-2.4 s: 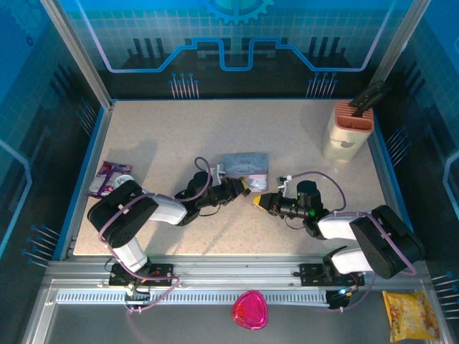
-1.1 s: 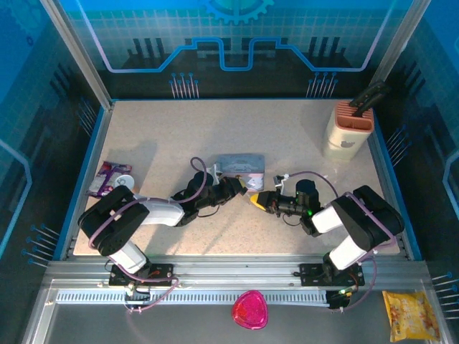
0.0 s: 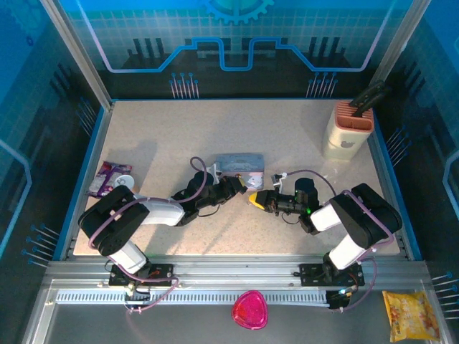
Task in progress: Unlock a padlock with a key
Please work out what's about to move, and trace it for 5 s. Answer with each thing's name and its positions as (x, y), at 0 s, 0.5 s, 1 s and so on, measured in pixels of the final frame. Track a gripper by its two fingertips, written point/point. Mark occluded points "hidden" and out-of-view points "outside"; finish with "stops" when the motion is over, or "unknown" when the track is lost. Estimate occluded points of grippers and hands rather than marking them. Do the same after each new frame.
light blue tin box: (240, 172) (240, 172) (241, 172) (243, 173) (244, 173) (245, 176) (245, 178) stops
small black padlock: (242, 188) (242, 188) (243, 188) (246, 188) (247, 188) (246, 192) (244, 197) (242, 202) stops
small silver key: (250, 196) (250, 196) (250, 195) (250, 193) (250, 193) (251, 194) (254, 193) (251, 193) (245, 193) (240, 193) (237, 192)
robot's left gripper: (243, 183)/(244, 182) (243, 184)/(245, 183) (244, 183)/(245, 183) (245, 183)/(247, 182) (248, 184)/(249, 184) (246, 187)/(248, 186) (244, 191)/(246, 190) (240, 200)/(245, 199) (231, 193)/(239, 194) (227, 194)/(233, 197) (238, 193)/(240, 198)
robot's right gripper: (250, 198)/(250, 198) (252, 197)/(252, 198) (252, 196)/(252, 196) (251, 194)/(251, 194) (251, 193)/(252, 194) (251, 196)/(251, 196) (256, 193)/(256, 193) (253, 193)/(254, 193) (250, 193)/(250, 193) (241, 194)/(241, 194) (238, 187)/(238, 187)

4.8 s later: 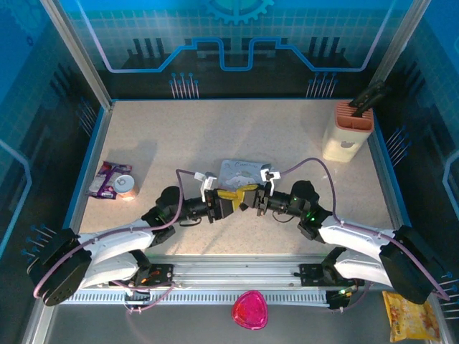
robot's left gripper: (236, 193)/(240, 198) (238, 193)/(240, 197) (237, 193)/(239, 197) (238, 193)/(239, 194) (239, 193)/(239, 193) (241, 190)/(241, 190) (240, 186)/(240, 186) (240, 185)/(240, 185) (241, 186)/(241, 187) (232, 180)/(236, 184) (235, 184)/(238, 187)
robot's right gripper: (238, 191)/(238, 190) (238, 186)/(238, 186) (237, 188)/(237, 188) (236, 189)/(236, 189) (236, 189)/(236, 188) (238, 188)/(240, 185) (242, 189)/(243, 186) (243, 184)/(243, 184) (244, 185)/(244, 185) (248, 188)/(248, 188) (243, 193)/(243, 193)

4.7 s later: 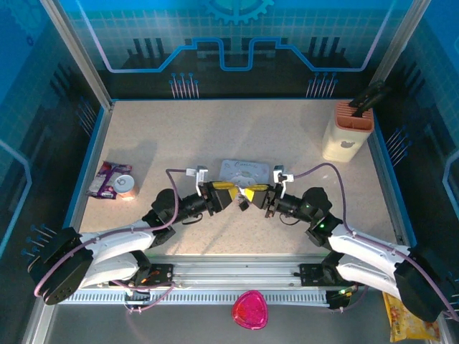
small silver key: (242, 191) (240, 191) (238, 191) (238, 191) (238, 191) (238, 190) (237, 190) (255, 189) (260, 195) stops
robot's left gripper: (232, 182)/(236, 186) (237, 186)/(238, 187) (237, 181)/(237, 181) (238, 180)/(238, 180) (236, 179)/(236, 179) (237, 181)/(237, 181) (237, 181)/(237, 181) (214, 178)/(224, 181) (225, 210)/(237, 213) (234, 204)/(248, 205) (236, 198)/(250, 199)
robot's right gripper: (247, 189)/(247, 189) (243, 193)/(243, 193) (240, 190)/(241, 189) (240, 190)/(241, 189) (240, 192)/(241, 190) (240, 192)/(241, 190) (241, 190)/(241, 190) (258, 189)/(258, 189) (264, 197)/(264, 197) stops

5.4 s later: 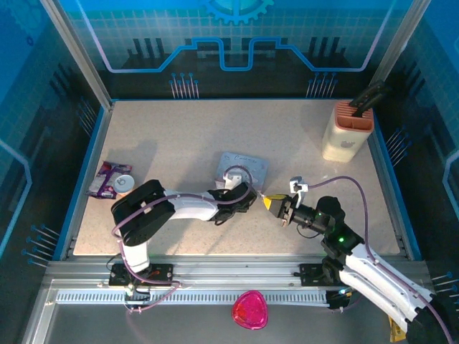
small silver key: (262, 196) (261, 195) (260, 195) (260, 204) (258, 212) (255, 211) (253, 208) (253, 206) stops
robot's left gripper: (228, 194)/(242, 196) (230, 194)/(240, 196) (234, 197)/(241, 199) (240, 196)/(247, 197) (242, 196)/(248, 195) stops
robot's right gripper: (266, 198)/(266, 198) (265, 199)/(265, 198) (265, 199)/(265, 199) (264, 206)/(264, 206) (262, 216)/(263, 216) (258, 214)/(258, 214) (257, 211)/(257, 210) (256, 209)/(256, 209) stops

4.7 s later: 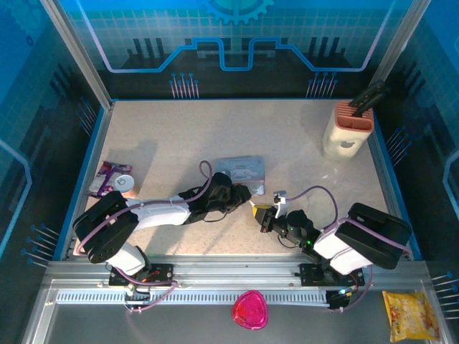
small silver key: (252, 204) (252, 204) (252, 204) (253, 203) (253, 202) (253, 203) (252, 202) (252, 203) (252, 203) (249, 205) (245, 218)
robot's left gripper: (245, 196)/(249, 193) (244, 196)/(249, 193) (244, 196)/(249, 193) (248, 197)/(253, 194) (249, 196)/(254, 193) (248, 197)/(253, 194) (248, 197)/(253, 194) (249, 196)/(254, 195) (249, 196)/(254, 195) (236, 202)/(242, 199) (236, 196)/(241, 193)
robot's right gripper: (255, 207)/(255, 207) (255, 207)/(255, 207) (254, 208)/(255, 208) (255, 206)/(255, 206) (255, 204)/(256, 204) (254, 204)/(254, 204) (255, 205)/(255, 205) (254, 205)/(255, 206) (254, 206)/(254, 206) (253, 199)/(257, 199) (247, 217)/(253, 210)

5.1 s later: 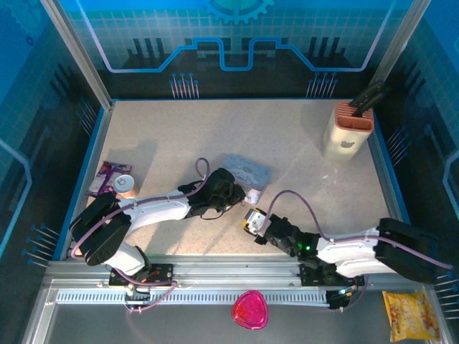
small silver key: (244, 221) (244, 206) (242, 202) (243, 202) (243, 201) (243, 201) (242, 201) (243, 202) (243, 203) (242, 210) (247, 205)
robot's left gripper: (236, 197)/(241, 193) (236, 196)/(241, 193) (236, 197)/(241, 193) (236, 197)/(241, 193) (236, 197)/(241, 193) (235, 197)/(240, 193) (235, 197)/(240, 193) (236, 198)/(241, 194) (236, 199)/(241, 196) (237, 203)/(243, 200) (234, 204)/(240, 203)
robot's right gripper: (246, 220)/(251, 212) (241, 213)/(246, 205) (240, 208)/(245, 202) (243, 206)/(246, 202) (244, 205)/(247, 202) (245, 204)/(246, 202) (242, 205)/(246, 202) (243, 205)/(245, 203) (244, 207)/(245, 206) (241, 212)/(247, 207) (249, 206)/(258, 201)

